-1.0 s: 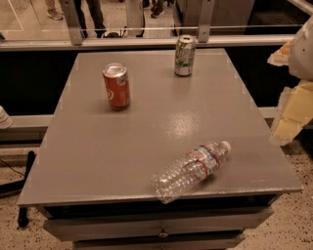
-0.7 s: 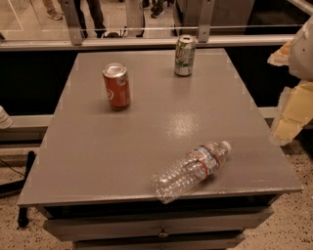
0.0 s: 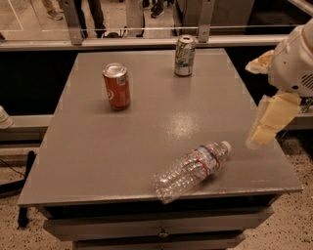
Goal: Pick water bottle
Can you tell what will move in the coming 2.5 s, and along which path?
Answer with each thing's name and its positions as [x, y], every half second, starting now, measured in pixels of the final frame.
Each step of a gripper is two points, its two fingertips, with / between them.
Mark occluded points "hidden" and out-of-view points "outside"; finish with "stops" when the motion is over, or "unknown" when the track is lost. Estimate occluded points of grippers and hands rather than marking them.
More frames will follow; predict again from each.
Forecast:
clear plastic water bottle: [191, 171] [191, 171] [191, 171] [191, 171] [191, 171] [181, 168]
robot gripper: [246, 68]/[251, 145] [231, 87]/[237, 163] [223, 103]/[230, 178] [213, 117]/[219, 189] [202, 129]/[205, 192] [197, 141]/[196, 183]

